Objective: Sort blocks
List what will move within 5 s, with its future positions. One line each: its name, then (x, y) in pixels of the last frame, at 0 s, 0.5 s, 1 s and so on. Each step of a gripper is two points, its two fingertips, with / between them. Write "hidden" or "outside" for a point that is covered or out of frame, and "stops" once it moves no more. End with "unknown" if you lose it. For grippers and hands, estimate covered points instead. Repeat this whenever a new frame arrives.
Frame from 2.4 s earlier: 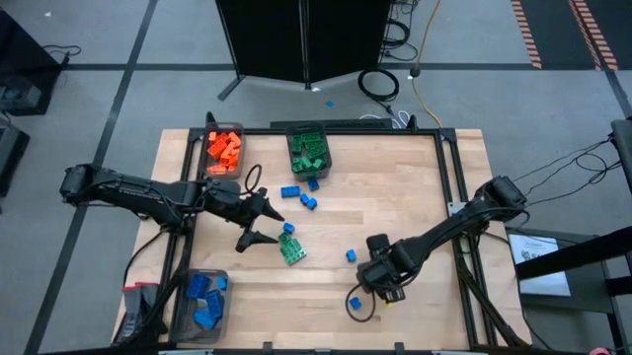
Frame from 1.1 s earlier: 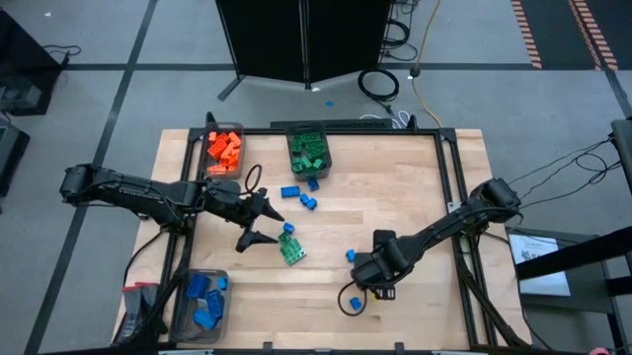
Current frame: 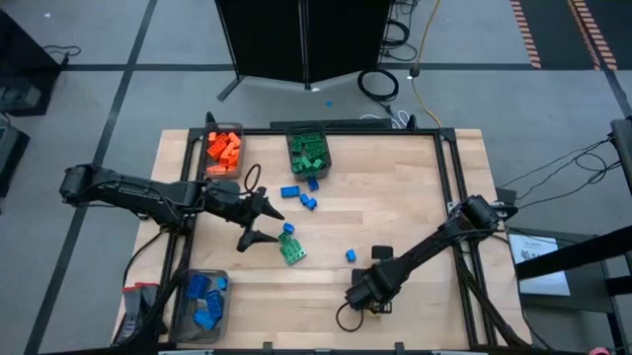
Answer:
orange block: hidden hidden hidden (341, 219) (343, 173) (317, 175) (292, 177) (275, 180) (272, 185) (272, 183) (266, 172)
robot's left gripper: (284, 219)/(279, 240) (285, 209)/(283, 230) (284, 208)/(283, 229) (279, 187)/(282, 210) (240, 170)/(242, 195) (239, 167)/(242, 192) (248, 166)/(252, 192) (264, 172)/(267, 198) (274, 176)/(276, 202) (274, 176)/(276, 190) (273, 170)/(275, 176)
robot's right gripper: (379, 279)/(379, 274) (362, 264)/(363, 260) (353, 256)/(354, 251) (339, 217)/(343, 213) (342, 171)/(347, 168) (289, 148)/(291, 143) (271, 168)/(271, 162) (269, 184)/(269, 177) (265, 189)/(264, 183) (265, 189)/(264, 182) (267, 183)/(267, 173)

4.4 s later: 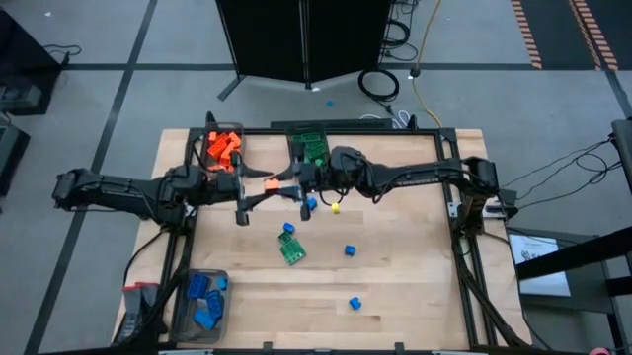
orange block: (272, 184) (272, 179) (242, 142) (223, 122) (221, 129) (222, 138) stops
small blue block: (350, 250) (350, 250) (350, 250) (350, 250) hidden hidden hidden hidden hidden (300, 264) (273, 264)
robot's left gripper: (274, 173)/(276, 191) (274, 176)/(276, 182) (240, 135)/(244, 138) (216, 128)/(221, 129) (216, 133)/(225, 137) (253, 166)/(257, 172) (256, 178)/(257, 186) (253, 196)/(252, 204) (252, 207)/(249, 215) (251, 208)/(248, 217) (246, 208)/(244, 217)
robot's right gripper: (265, 189)/(264, 183) (265, 187)/(265, 181) (283, 176)/(287, 154) (323, 200)/(324, 179) (336, 218)/(337, 199) (342, 242)/(343, 224) (351, 252)/(353, 236) (348, 279)/(345, 260) (354, 274)/(350, 257) (328, 269)/(327, 261) (266, 259)/(264, 250)

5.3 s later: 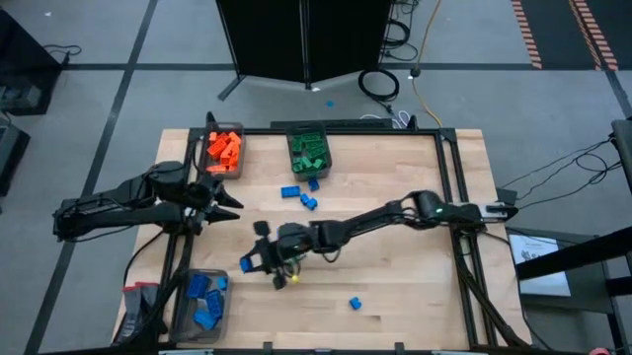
small blue block: (245, 264) (225, 282) (223, 284) (225, 268) (246, 224) (248, 216) (250, 209) (245, 210) stops
robot's left gripper: (244, 208)/(240, 217) (242, 207)/(238, 216) (242, 205)/(239, 214) (241, 196)/(239, 206) (239, 191)/(238, 201) (237, 189)/(234, 199) (243, 198)/(236, 212) (248, 197)/(239, 213) (248, 201)/(237, 218) (252, 203)/(240, 219) (249, 207)/(243, 216)
robot's right gripper: (244, 268)/(242, 260) (222, 286)/(219, 279) (222, 293)/(217, 285) (216, 263)/(214, 255) (250, 224)/(248, 216) (250, 216)/(247, 208) (250, 205)/(248, 198) (244, 211)/(241, 204) (239, 211)/(236, 204) stops

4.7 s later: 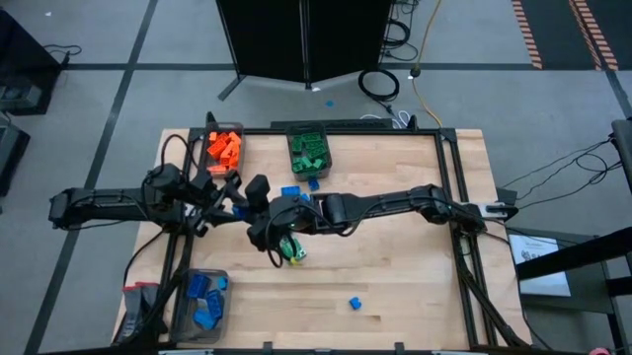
small blue block: (239, 210) (246, 207) (247, 219) (237, 249) (224, 272) (213, 283) stops
robot's left gripper: (251, 205)/(242, 219) (250, 207)/(244, 216) (258, 217)/(256, 222) (241, 254)/(241, 258) (224, 280)/(223, 284) (211, 284)/(212, 291) (202, 285)/(203, 299) (208, 280)/(209, 294) (212, 277)/(213, 292) stops
robot's right gripper: (237, 212)/(235, 205) (240, 214)/(237, 207) (287, 214)/(281, 195) (323, 222)/(321, 201) (330, 221)/(330, 199) (330, 221)/(330, 199) (328, 221)/(328, 200) (310, 204)/(308, 185) (301, 196)/(301, 180) (301, 203)/(301, 187) (306, 206)/(306, 190)

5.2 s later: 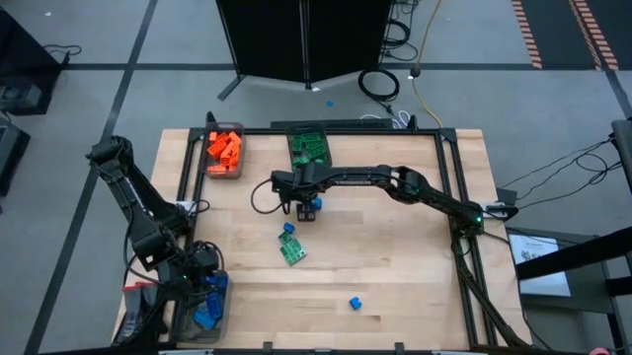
robot's left gripper: (214, 276)/(214, 291) (215, 276)/(215, 290) (229, 261)/(231, 276) (236, 216)/(242, 230) (235, 219)/(238, 231) (239, 246)/(234, 267) (246, 246)/(241, 266) (251, 244)/(245, 264) (250, 250)/(241, 270) (251, 249)/(244, 267) (251, 250)/(249, 257)
robot's right gripper: (304, 205)/(305, 190) (303, 201)/(303, 194) (298, 201)/(297, 194) (269, 218)/(266, 209) (257, 240)/(253, 233) (254, 246)/(250, 238) (252, 257)/(248, 250) (251, 264)/(247, 258) (247, 266)/(243, 260) (246, 259)/(242, 252) (248, 258)/(242, 249)

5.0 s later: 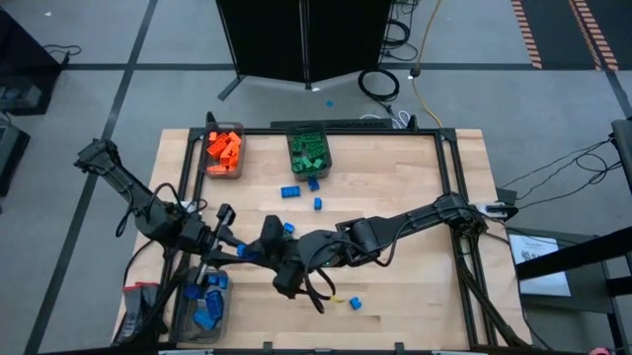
small blue block: (243, 250) (249, 255) (221, 273) (213, 288) (212, 297) stops
long blue block: (290, 191) (290, 191) (290, 191) (290, 191) (290, 191) hidden hidden hidden hidden (266, 200) (259, 211)
bin of green blocks: (308, 152) (308, 152) (308, 152) (308, 152) (308, 152) (308, 152) (313, 151) (323, 152) stops
robot's left gripper: (251, 250)/(249, 257) (258, 250)/(256, 256) (216, 279)/(216, 283) (195, 292)/(195, 300) (200, 298)/(199, 311) (206, 297)/(205, 310) (207, 297)/(206, 309) (208, 296)/(207, 309) (216, 290)/(215, 303) (239, 233)/(243, 247) (236, 213)/(241, 223)
robot's right gripper: (248, 258)/(242, 249) (284, 225)/(278, 211) (306, 222)/(303, 205) (307, 222)/(303, 205) (295, 202)/(292, 186) (277, 195)/(276, 180) (282, 195)/(283, 182) (290, 199)/(290, 188) (282, 196)/(281, 189) (270, 196)/(269, 188) (263, 212)/(261, 205)

